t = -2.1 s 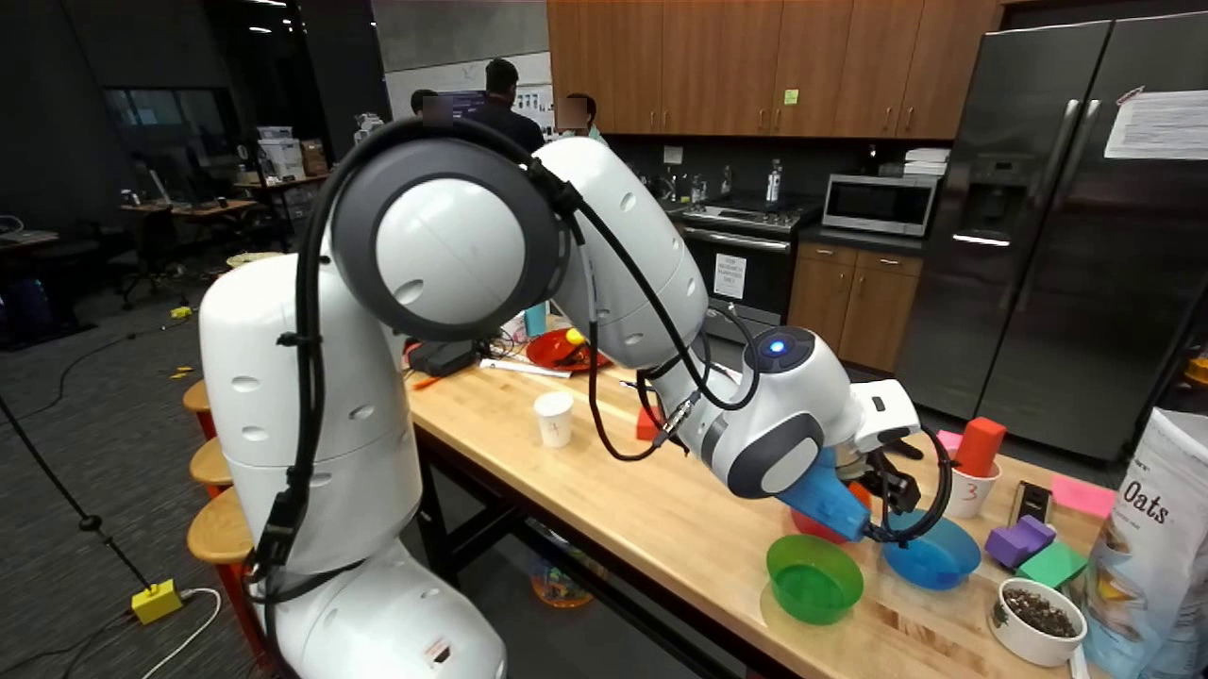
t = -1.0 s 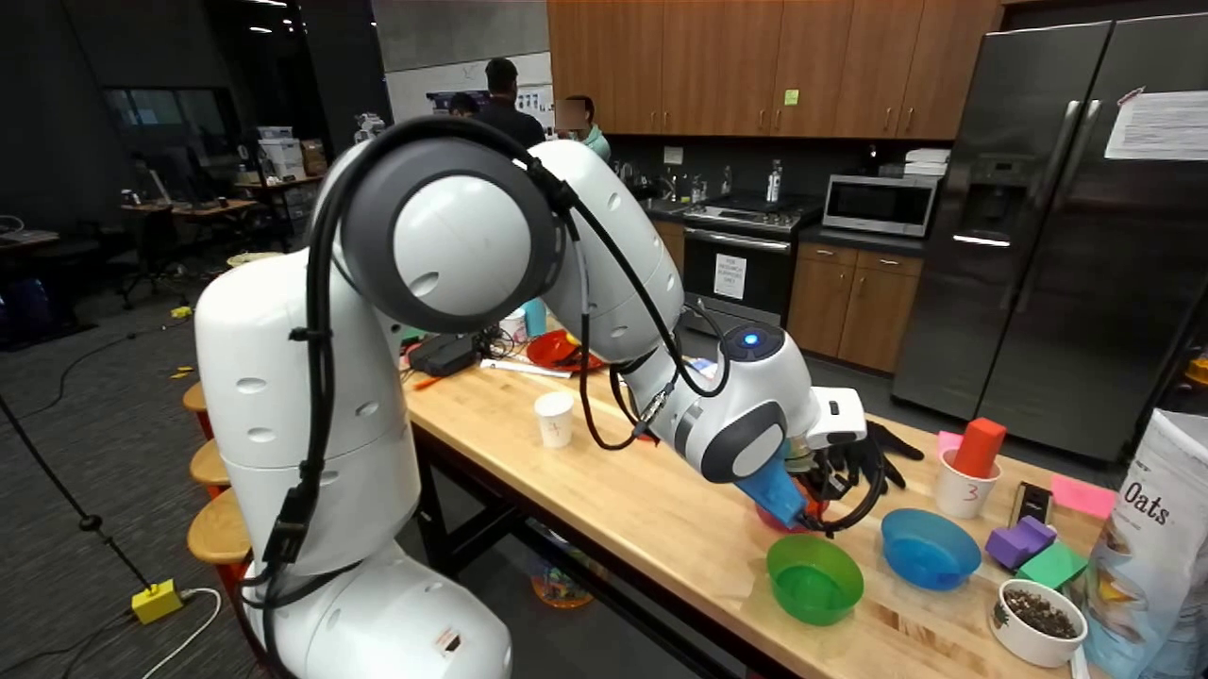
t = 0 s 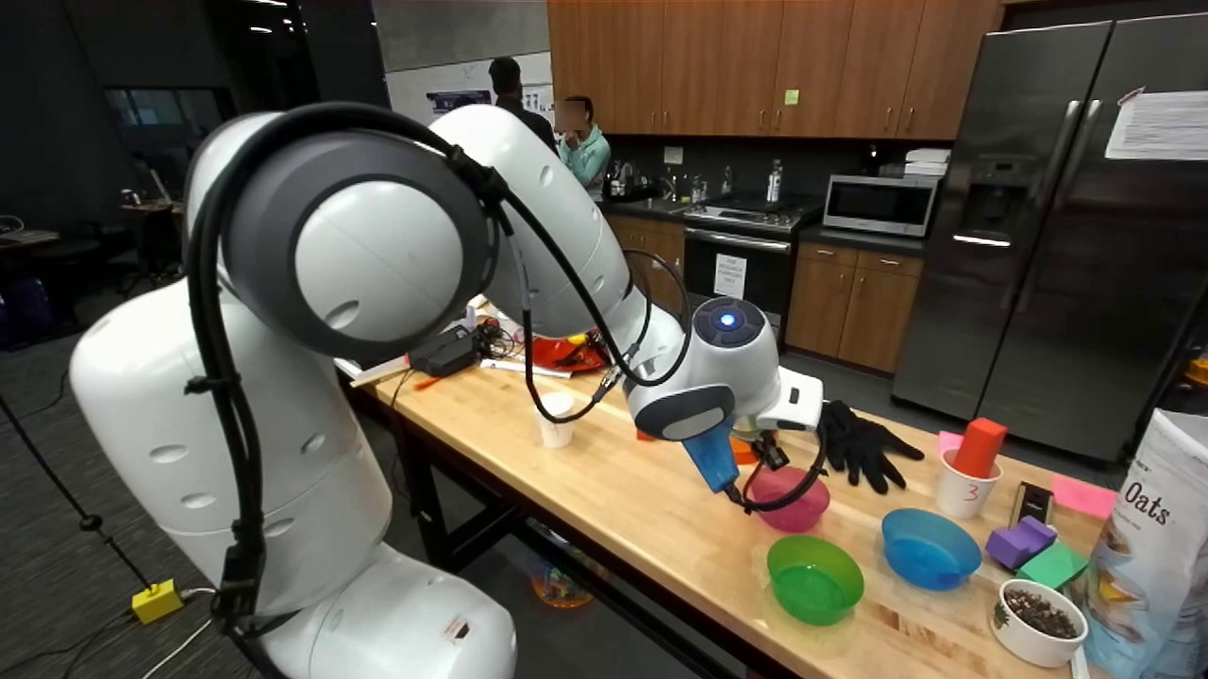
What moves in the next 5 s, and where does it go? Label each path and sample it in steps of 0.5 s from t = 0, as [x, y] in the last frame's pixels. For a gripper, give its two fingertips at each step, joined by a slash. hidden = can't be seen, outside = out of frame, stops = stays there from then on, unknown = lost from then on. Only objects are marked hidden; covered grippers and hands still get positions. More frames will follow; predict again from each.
orange bowl: [729, 434] [759, 471] [780, 487] [756, 464] [772, 472] [787, 480] [802, 491] [815, 502] [807, 505] [799, 508] [794, 511]
gripper: [762, 457]/[760, 455] [792, 498]/[791, 496] [798, 501]/[797, 499] [801, 488]/[800, 486] [798, 487]/[797, 485] [826, 508]/[825, 506] [841, 506]/[832, 494] [831, 505]/[801, 469] [824, 510]/[786, 462] [798, 496]/[777, 468] [777, 481]/[775, 477]

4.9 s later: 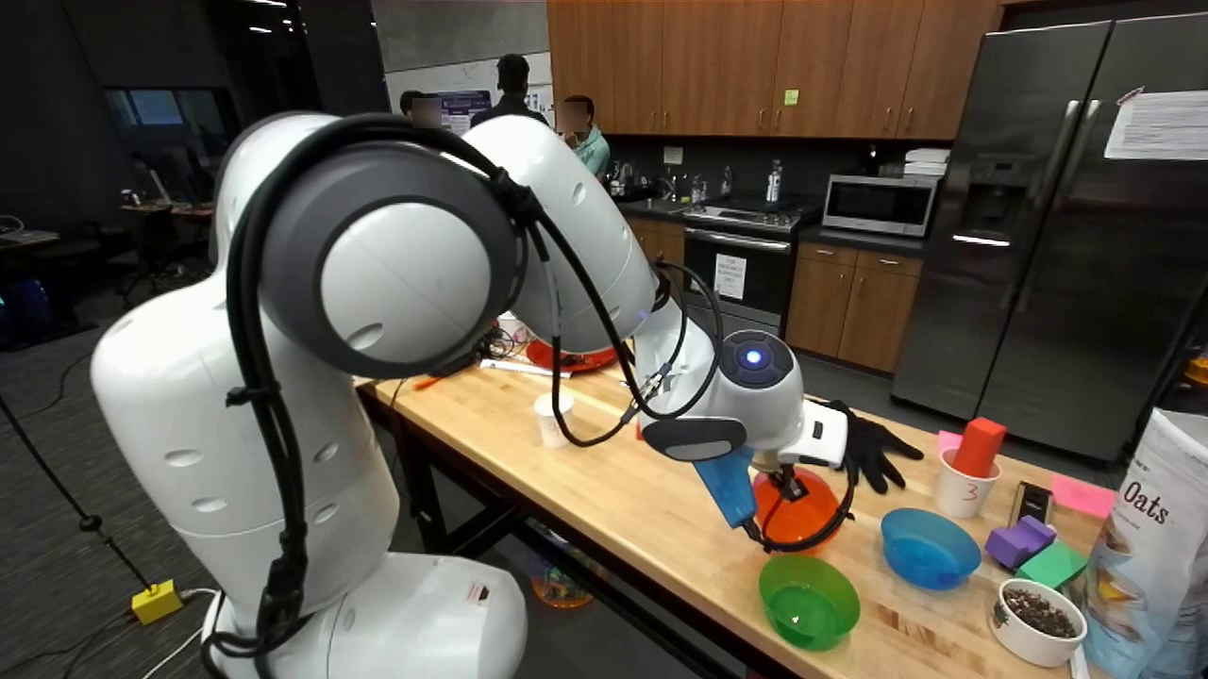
orange bowl: [793, 511] [804, 514] [815, 516] [849, 513] [878, 514] [878, 535] [882, 564] [889, 551] [840, 544] [791, 543] [807, 564]
green bowl: [808, 600] [807, 602] [806, 605] [806, 605] [806, 605] [806, 607] [799, 609] [798, 609] [795, 590] [794, 573] [811, 598]
gripper: [778, 483]/[774, 478] [777, 481]/[776, 480] [788, 482]/[787, 480] [820, 477]/[819, 475] [855, 473]/[854, 471] [843, 494]/[842, 492] [842, 528]/[840, 526] [851, 518]/[850, 517] [782, 490]/[780, 489] [758, 516]/[757, 515] [782, 540]/[779, 536]

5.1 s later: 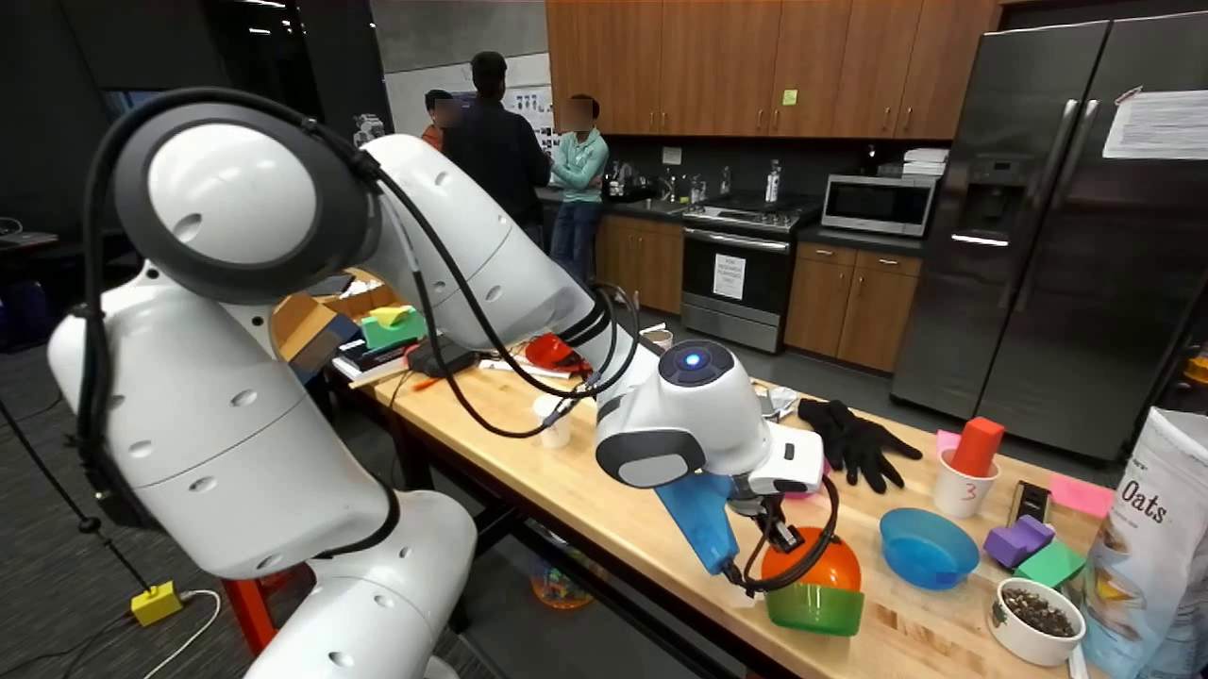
orange bowl: [810, 568] [833, 557] stops
green bowl: [813, 602] [838, 596] [853, 677] hidden hidden hidden hidden hidden hidden hidden hidden
gripper: [782, 546]/[776, 539] [762, 518]/[738, 490] [755, 509]/[720, 467] [747, 507]/[713, 465] [757, 484]/[720, 441] [753, 495]/[718, 451] [784, 507]/[747, 461] [807, 515]/[766, 475] [810, 521]/[769, 480] [809, 491]/[767, 453] [805, 477]/[762, 441]

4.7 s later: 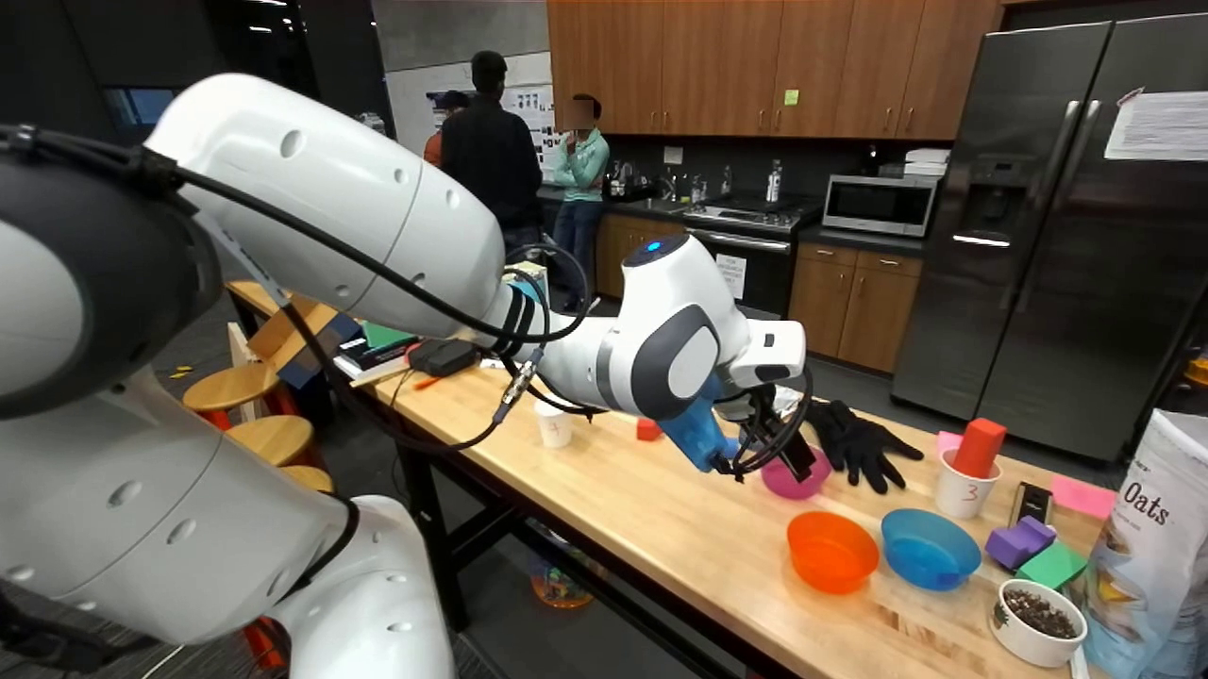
gripper: [805, 476]/[762, 441] [813, 490]/[772, 451] [834, 535]/[799, 486] [833, 558]/[802, 508] [830, 570]/[805, 519] [831, 572]/[807, 521] [837, 576]/[813, 523] [843, 549]/[817, 498] [819, 547]/[798, 500] [808, 548]/[800, 530] [808, 526]/[806, 521]

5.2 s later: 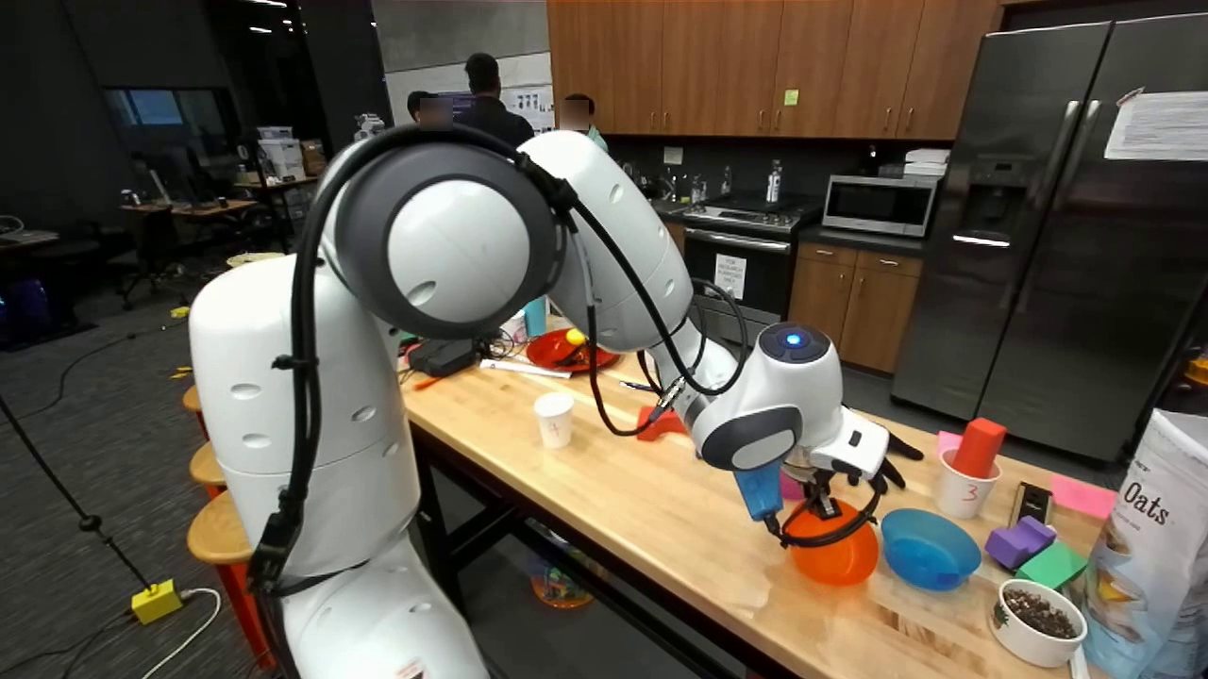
orange bowl: [830, 541] [855, 506] [836, 476] [815, 449] [811, 453] [807, 457] [814, 461] [817, 461] [824, 435] [817, 440] [810, 453]
gripper: [816, 511]/[814, 508] [830, 477]/[829, 475] [821, 454]/[819, 453] [778, 440]/[776, 440] [758, 450]/[756, 450] [767, 454]/[764, 454] [780, 460]/[778, 460] [781, 459]/[778, 459] [790, 435]/[787, 435] [775, 427]/[772, 427] [779, 458]/[777, 458]

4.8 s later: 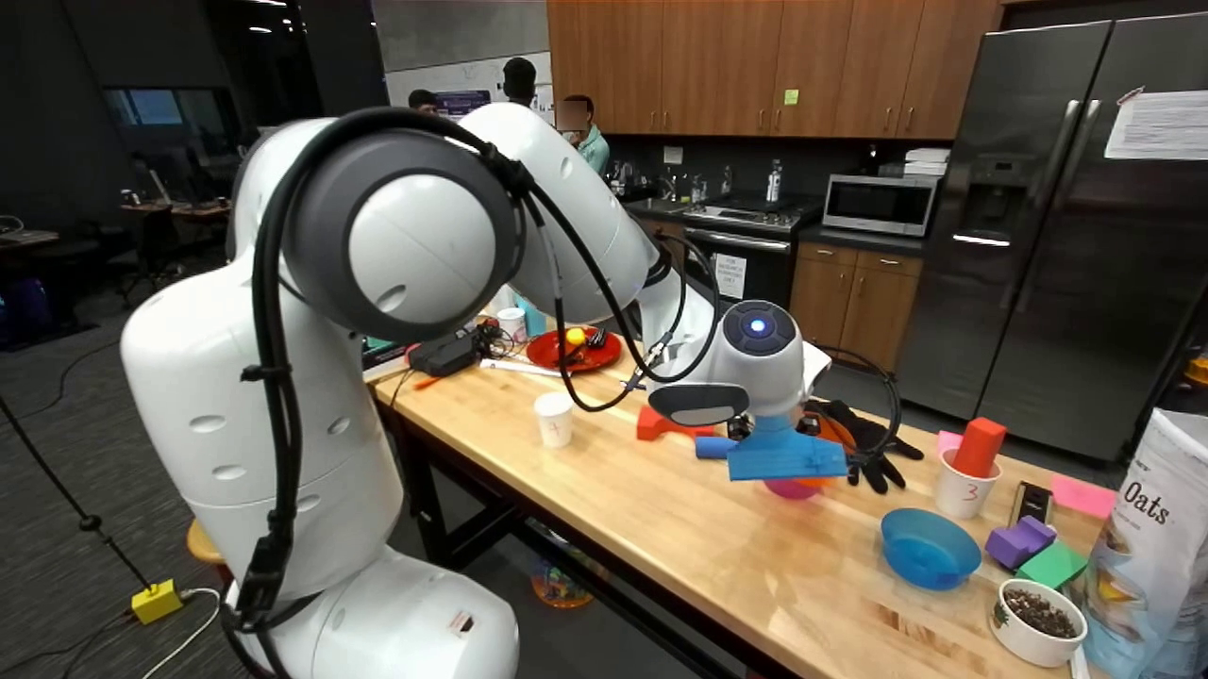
orange bowl: [810, 451] [810, 457] [808, 461] [803, 462] [797, 463] [795, 464] [795, 464] [803, 464] [818, 461] [868, 444] [900, 480]
pink bowl: [793, 470] [793, 470] [793, 470] [793, 470] [793, 470] [793, 470] [793, 470] [802, 470] [818, 467] [868, 451] [899, 491]
gripper: [777, 449]/[774, 450] [781, 460]/[779, 460] [779, 452]/[776, 452] [776, 441]/[774, 441] [760, 454]/[756, 456] [773, 459]/[742, 466] [778, 463]/[734, 473] [763, 475]/[748, 478] [784, 471]/[781, 472] [834, 455]/[831, 457] [861, 473]/[857, 474]

